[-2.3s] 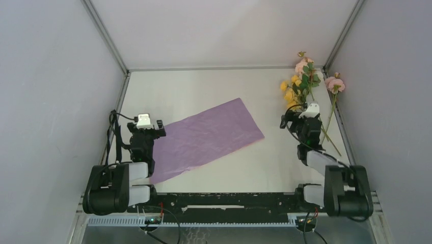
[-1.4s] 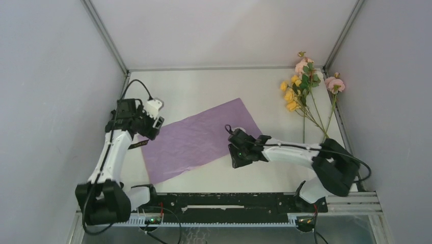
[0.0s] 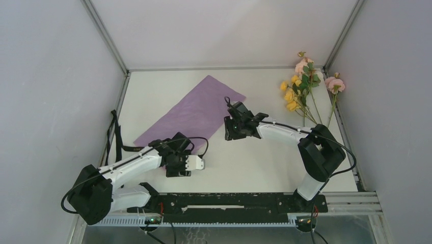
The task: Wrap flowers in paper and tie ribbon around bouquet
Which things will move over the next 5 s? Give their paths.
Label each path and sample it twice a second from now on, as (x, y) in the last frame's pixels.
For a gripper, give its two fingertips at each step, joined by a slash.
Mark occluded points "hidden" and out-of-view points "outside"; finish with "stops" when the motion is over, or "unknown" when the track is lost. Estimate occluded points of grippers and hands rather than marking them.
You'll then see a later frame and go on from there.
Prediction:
pink and purple wrapping paper: (192, 117) (195, 119) (198, 120) (201, 122) (207, 127) (224, 130) stops
peach rose stem: (312, 91) (312, 91) (312, 91) (312, 91) (312, 91) (312, 91) (316, 92) (320, 92) (341, 58) (299, 59) (223, 103)
robot's left gripper: (176, 162)/(175, 174) (171, 166)/(171, 168) (183, 132)/(183, 132) (143, 111)/(143, 111) (141, 131)/(141, 131) (155, 128)/(155, 128) (126, 120)/(144, 118) (131, 125)/(149, 123) (131, 122)/(149, 122) stops
robot's right gripper: (227, 138)/(233, 137) (227, 138)/(233, 137) (221, 137)/(235, 135) (235, 132)/(249, 136) (247, 124)/(259, 131) (294, 105)/(309, 112) (318, 88)/(330, 92) (316, 105)/(318, 105) (341, 83)/(341, 83) (304, 50)/(304, 50) (221, 120)/(225, 120)

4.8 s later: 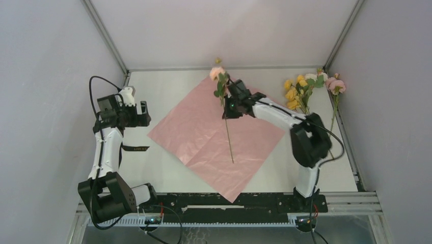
peach rose stem: (223, 102) (222, 105) (220, 108) (218, 110) (218, 111) (218, 111) (218, 111) (218, 111) (219, 111) (222, 111) (222, 111)
yellow flower stem: (304, 107) (310, 104) (317, 100) (323, 96) (328, 61) (298, 74) (244, 55) (223, 82) (225, 87) stops
white rose stem: (308, 101) (313, 101) (317, 100) (321, 100) (323, 61) (317, 108) (297, 125) (296, 126) (297, 125) (310, 110) (281, 98)
robot's left gripper: (132, 118)/(150, 119) (132, 119)/(151, 119) (134, 120)/(152, 121) (135, 120)/(153, 121) (136, 120)/(154, 121) (141, 120)/(158, 122) (179, 96)/(189, 105) (163, 104)/(177, 110) (162, 114)/(176, 121) (165, 115)/(178, 120) (187, 115)/(199, 116)
robot's right gripper: (225, 116)/(225, 116) (247, 100)/(261, 99) (306, 118)/(323, 123) (318, 125)/(318, 125) (327, 97)/(327, 97) (300, 103)/(300, 103) (244, 86)/(244, 86) (241, 107)/(253, 106) (287, 129)/(296, 132) (307, 119)/(307, 119) (239, 98)/(239, 98)

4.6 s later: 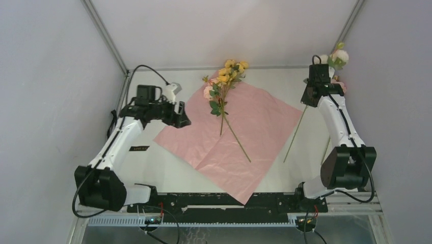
peach rose stem: (222, 111) (222, 111) (222, 111) (225, 110) (229, 109) (238, 99) (234, 109) (227, 115) (227, 117) (225, 115) (221, 107)
yellow flower stem: (227, 88) (227, 88) (227, 88) (228, 86) (229, 84) (232, 75) (231, 85) (229, 90) (227, 95) (228, 95) (231, 97)
white rose stem: (317, 90) (268, 101) (219, 112) (208, 114) (208, 113) (207, 112) (203, 110) (197, 108) stops
robot's left gripper: (180, 118)/(190, 123) (182, 113)/(195, 113) (178, 120)/(191, 118) (174, 130)/(187, 127) (175, 126)/(188, 124) (172, 121)/(185, 118) (171, 121)/(184, 118) (176, 114)/(189, 113) (199, 94)/(213, 94) (209, 97)/(209, 97) (201, 79)/(201, 79)
robot's right gripper: (308, 104)/(308, 104) (220, 106)/(220, 106) (222, 103)/(229, 102) (224, 99)/(229, 100) (225, 99)/(225, 99) (233, 83)/(233, 83) (222, 100)/(222, 100) (226, 99)/(229, 100) (225, 100)/(231, 102) (225, 99)/(225, 99) (233, 90)/(233, 90)

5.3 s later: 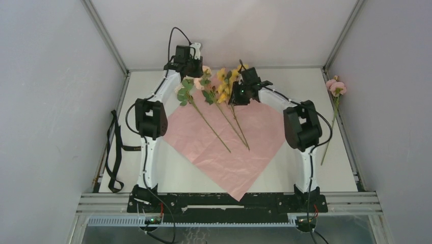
pink peony stem: (334, 111) (334, 111) (334, 111) (334, 111) (333, 111) (329, 111) (321, 109) (319, 112) (321, 115) (324, 116) (289, 73)
robot's left gripper: (200, 73)/(203, 74) (186, 94)/(189, 96) (195, 108)/(197, 110) (203, 110)/(205, 112) (192, 98)/(199, 105) (170, 118)/(179, 123) (171, 114)/(180, 119) (171, 116)/(180, 121) (170, 113)/(179, 118) (170, 113)/(180, 118) (161, 118)/(174, 124)
robot's right gripper: (229, 103)/(233, 104) (241, 115)/(246, 116) (235, 123)/(235, 123) (236, 122)/(237, 122) (318, 106)/(329, 113) (329, 126)/(337, 132) (312, 125)/(312, 125) (306, 130)/(308, 131) (323, 105)/(336, 115) (324, 115)/(324, 115) (307, 59)/(307, 59)

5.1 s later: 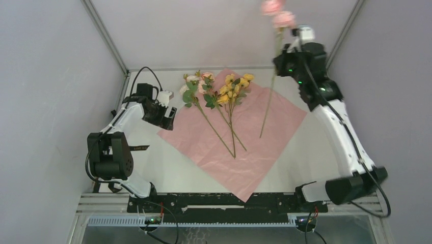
pink peony stem: (275, 55) (228, 99) (229, 105) (229, 105) (229, 105) (229, 105) (229, 105) (229, 105) (227, 105) stops
robot's left gripper: (158, 123)/(172, 129) (154, 133)/(168, 142) (144, 125)/(158, 136) (144, 121)/(158, 132) (162, 124)/(171, 139) (158, 121)/(165, 136) (156, 121)/(164, 136) (169, 125)/(178, 141) (163, 129)/(172, 144) (165, 124)/(175, 140) (168, 128)/(177, 143)
robot's right gripper: (273, 61)/(273, 61) (222, 102)/(226, 101) (226, 107)/(236, 105) (198, 126)/(198, 126) (207, 117)/(207, 117) (215, 115)/(215, 115) (242, 114)/(243, 114) (256, 146)/(257, 146) (247, 156)/(248, 156) (231, 164)/(235, 159) (247, 197)/(241, 187)

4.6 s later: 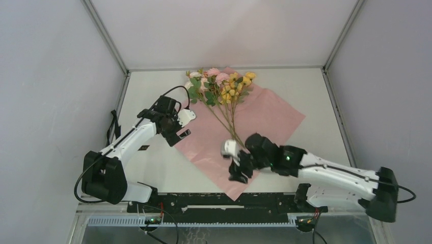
robot's left gripper: (166, 126)/(176, 142) (168, 128)/(178, 144) (169, 129)/(178, 144) (196, 137)/(200, 153) (216, 158)/(214, 175) (221, 171)/(211, 188) (219, 171)/(218, 174) (213, 168)/(213, 168) (214, 169)/(214, 169) (213, 167)/(212, 171) (210, 147)/(209, 164)
robot's right gripper: (230, 178)/(231, 167) (247, 195)/(242, 187) (238, 183)/(238, 183) (234, 169)/(234, 169) (237, 158)/(237, 158) (246, 168)/(247, 168) (244, 169)/(247, 169) (240, 171)/(241, 164) (235, 177)/(235, 165) (234, 167)/(234, 167) (239, 156)/(239, 156)

